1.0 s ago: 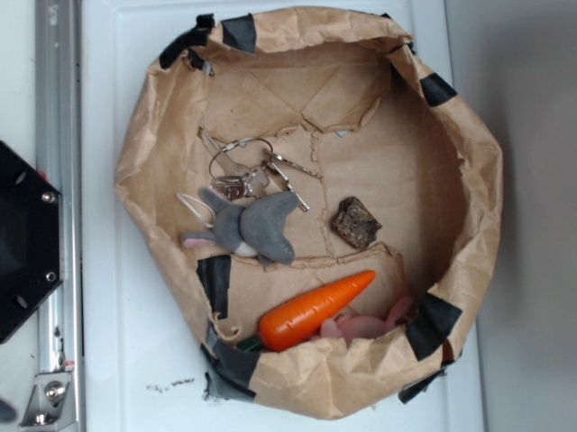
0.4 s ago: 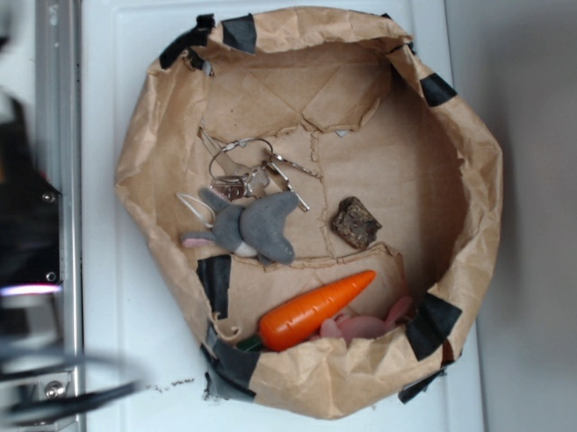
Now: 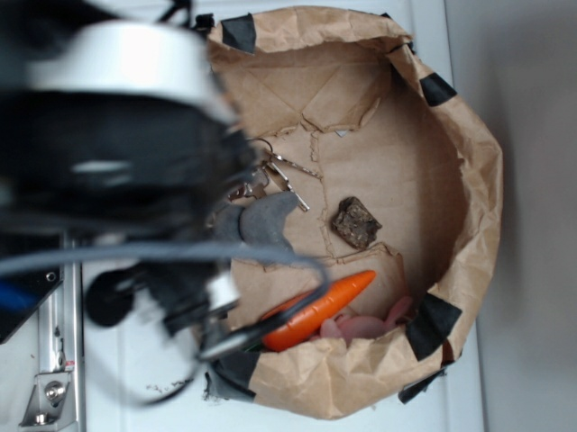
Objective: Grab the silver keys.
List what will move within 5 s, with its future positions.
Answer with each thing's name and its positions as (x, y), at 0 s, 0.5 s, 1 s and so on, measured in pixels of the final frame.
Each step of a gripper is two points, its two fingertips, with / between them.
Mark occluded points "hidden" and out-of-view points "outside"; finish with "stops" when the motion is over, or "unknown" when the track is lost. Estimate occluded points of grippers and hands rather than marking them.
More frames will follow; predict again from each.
gray plush bunny: (250, 227) (250, 227) hidden hidden hidden (250, 227) (252, 228) (251, 227) (253, 230) (259, 239) (260, 239)
black robot gripper: (213, 301)/(236, 158) (280, 247)/(299, 127) (290, 232)/(311, 131) (293, 234)/(313, 133) (293, 234)/(313, 133) (259, 230)/(263, 127) (265, 218)/(256, 121) (262, 205)/(251, 117) (260, 205)/(247, 119) (262, 217)/(247, 129) (260, 211)/(249, 144)

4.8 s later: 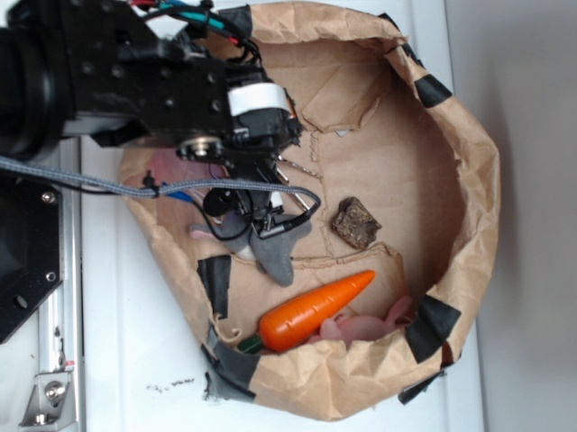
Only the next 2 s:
silver keys on a ring: (258, 174) (258, 174) (257, 173) (270, 177) (289, 180)
gray plush bunny: (260, 239) (260, 237) (259, 235) (255, 232) (252, 230)
black robot gripper: (262, 218)/(248, 135) (257, 201)/(249, 157) (254, 191)/(250, 169) (269, 187)/(266, 175) (291, 184)/(288, 174)

